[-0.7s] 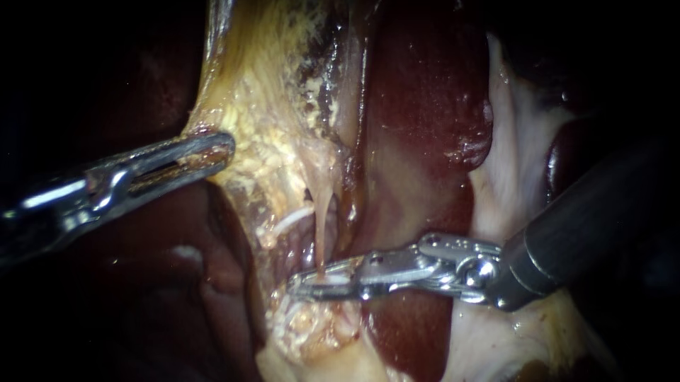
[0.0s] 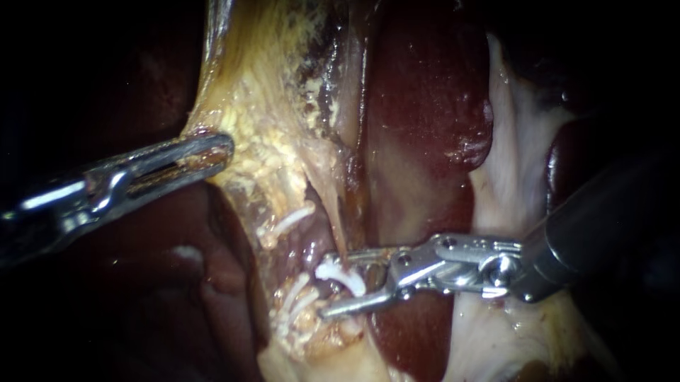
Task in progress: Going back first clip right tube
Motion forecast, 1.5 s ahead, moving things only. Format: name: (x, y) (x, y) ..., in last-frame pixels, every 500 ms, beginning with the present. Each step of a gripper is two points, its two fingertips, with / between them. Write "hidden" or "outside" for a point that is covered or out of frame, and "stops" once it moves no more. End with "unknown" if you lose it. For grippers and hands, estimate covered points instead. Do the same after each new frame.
white surgical clip: (342, 277) (359, 272) (338, 275) (337, 275)
right gripper: (324, 258)/(320, 314) (350, 246)/(347, 309) (374, 236)/(374, 301) (388, 197)/(391, 271)

